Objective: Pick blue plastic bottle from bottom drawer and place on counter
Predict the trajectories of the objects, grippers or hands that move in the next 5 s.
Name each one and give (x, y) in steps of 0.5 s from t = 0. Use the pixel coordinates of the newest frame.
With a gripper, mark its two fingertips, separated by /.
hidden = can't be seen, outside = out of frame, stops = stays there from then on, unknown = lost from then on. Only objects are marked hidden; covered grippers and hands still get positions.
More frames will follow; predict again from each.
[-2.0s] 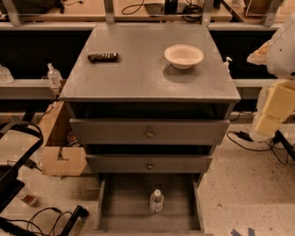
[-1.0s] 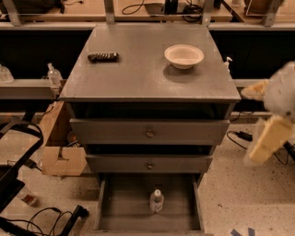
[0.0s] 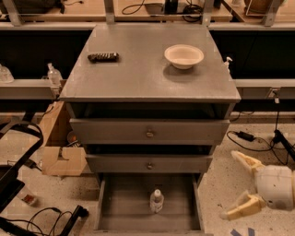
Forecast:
robot gripper: (232, 153)/(221, 216) (239, 157)/(227, 221) (228, 165)/(215, 226) (213, 172)/(202, 229) (197, 177)/(188, 228) (189, 178)/(182, 227) (181, 180)/(175, 225) (175, 181)/(171, 224) (169, 180)/(166, 220) (163, 184)/(160, 216) (157, 189)/(154, 212)

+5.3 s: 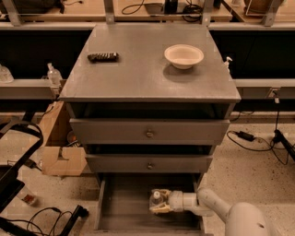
clear plastic water bottle: (156, 202) (163, 198) (169, 193) (180, 178) (195, 142) (212, 111) (218, 99) (209, 78) (190, 41) (169, 30) (143, 33)
robot gripper: (153, 191)/(150, 210) (160, 186)/(157, 203) (167, 182)/(163, 197) (179, 166)/(174, 180) (195, 129)/(189, 144) (211, 97)/(203, 112) (217, 84)/(207, 99) (209, 64)/(199, 79) (190, 24)/(179, 41) (169, 12)/(158, 28) (142, 17)/(133, 30)

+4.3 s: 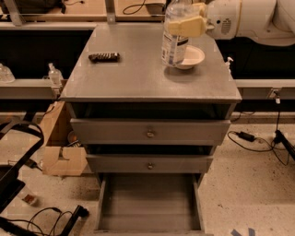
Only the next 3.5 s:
clear plastic water bottle: (177, 29) (151, 32) (135, 41) (127, 49) stops
robot gripper: (178, 10)/(166, 27) (151, 15)/(141, 30) (134, 27)/(125, 39) (126, 36)/(116, 48) (125, 36)/(115, 48) (124, 36)/(115, 51) (123, 35)/(114, 55) (122, 35)/(114, 57)

